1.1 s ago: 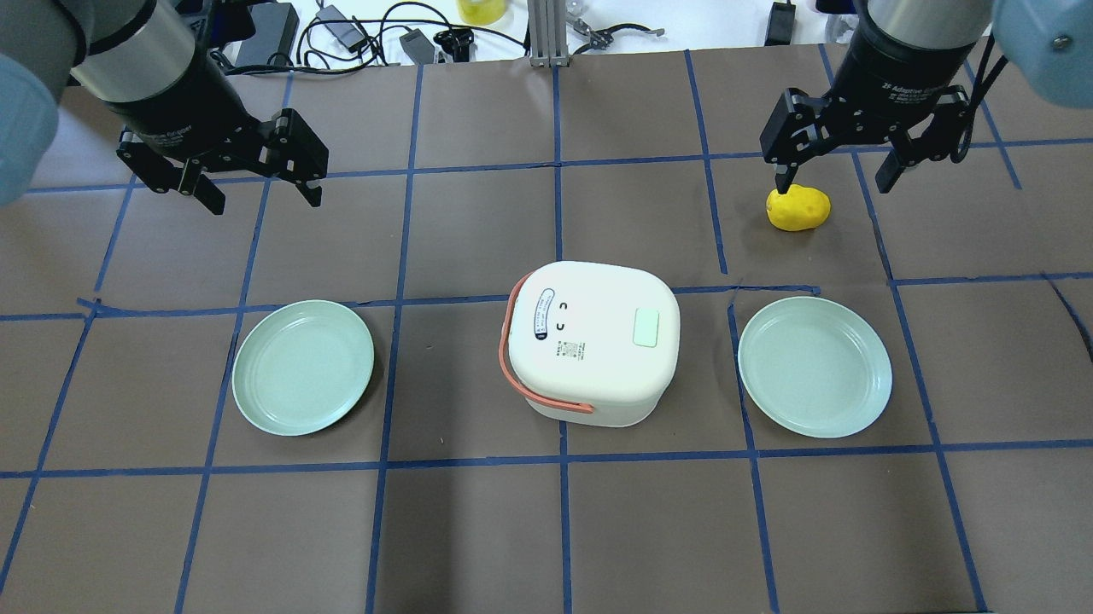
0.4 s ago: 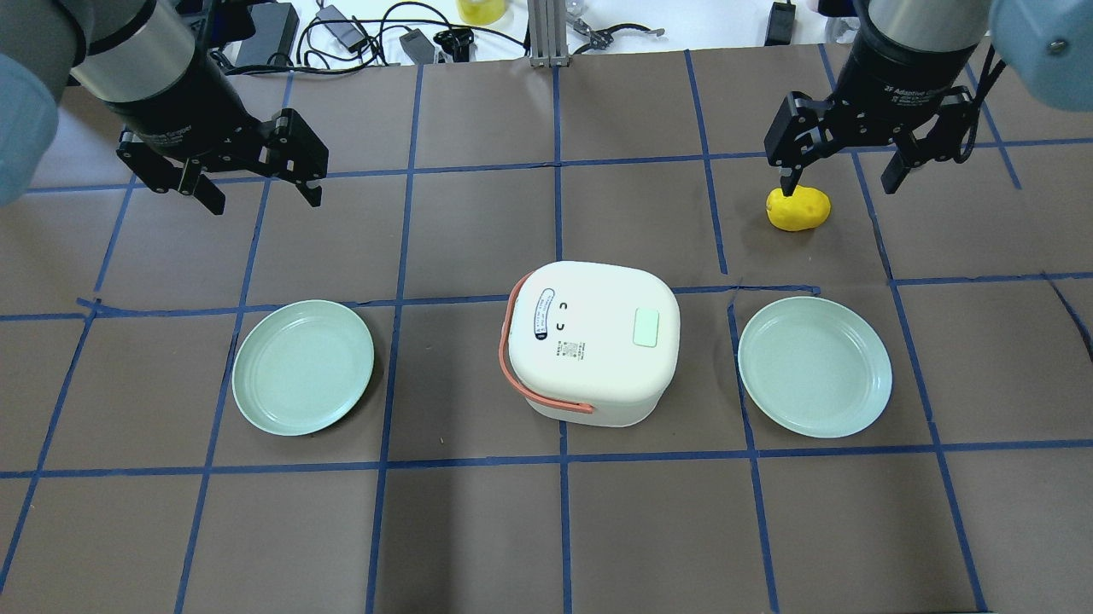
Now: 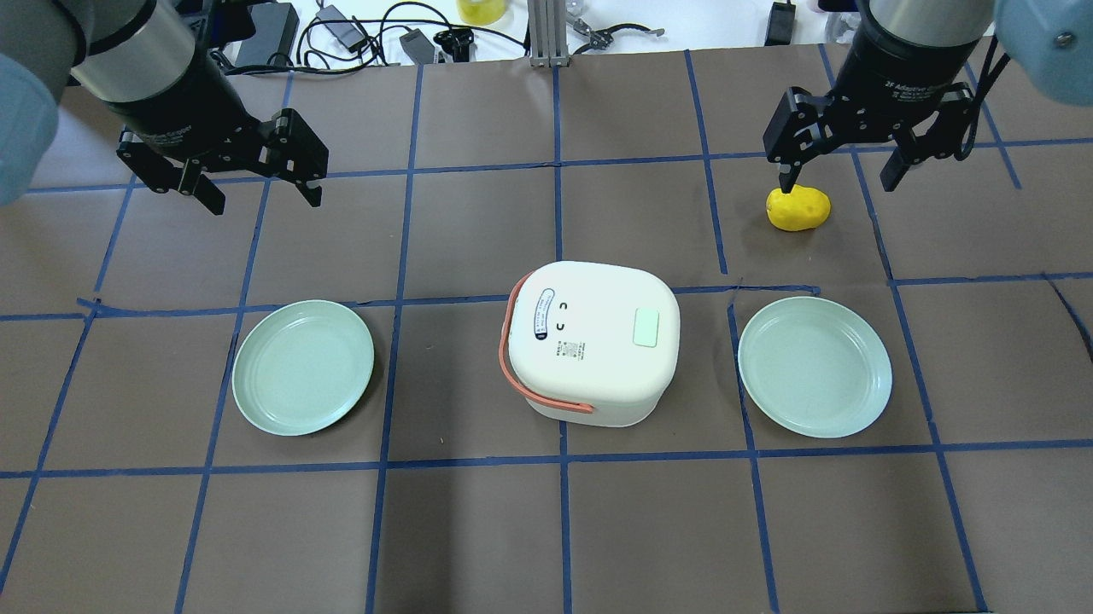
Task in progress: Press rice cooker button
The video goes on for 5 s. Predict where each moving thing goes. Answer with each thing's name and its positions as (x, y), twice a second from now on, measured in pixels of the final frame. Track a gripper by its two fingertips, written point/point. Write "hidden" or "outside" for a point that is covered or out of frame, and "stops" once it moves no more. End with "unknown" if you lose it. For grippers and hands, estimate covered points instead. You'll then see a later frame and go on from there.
robot's right gripper: (789, 185)/(883, 183) (790, 190)/(884, 189) (786, 193)/(880, 192) (757, 210)/(825, 214) (724, 259)/(727, 260) (679, 293)/(679, 293) (657, 311)/(657, 311) (655, 315)/(655, 315) stops

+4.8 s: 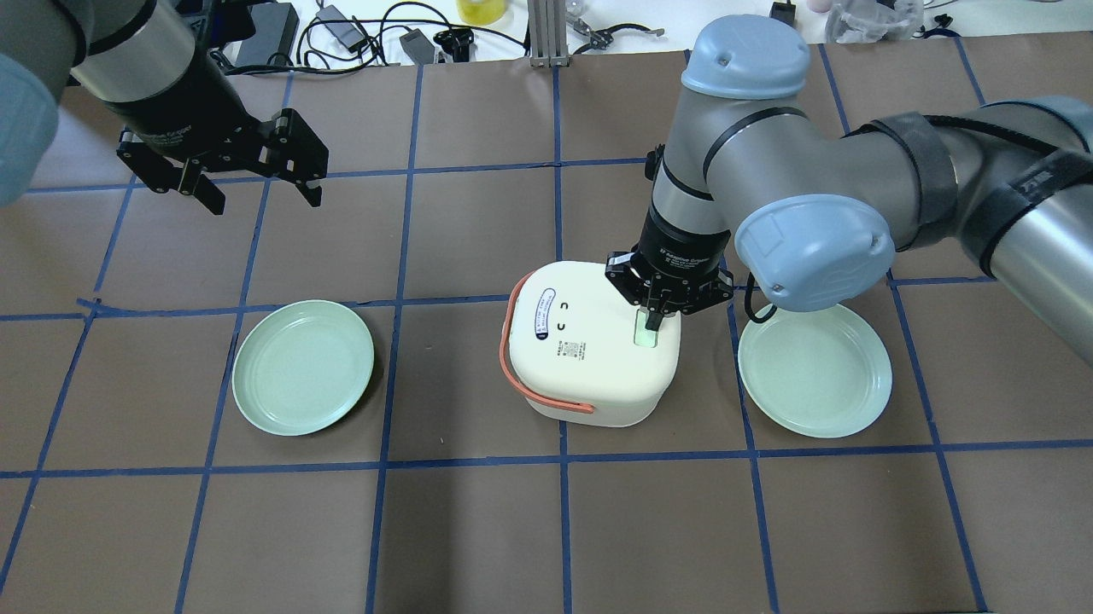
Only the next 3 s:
white rice cooker lid: (594, 331) (594, 326) (564, 299) (517, 284) stops
robot's right gripper: (654, 322)/(654, 322) (653, 289)/(657, 290) (641, 218)/(711, 230) (662, 183)/(749, 193) (700, 177)/(789, 182) (740, 171)/(832, 173) (758, 170)/(851, 171)

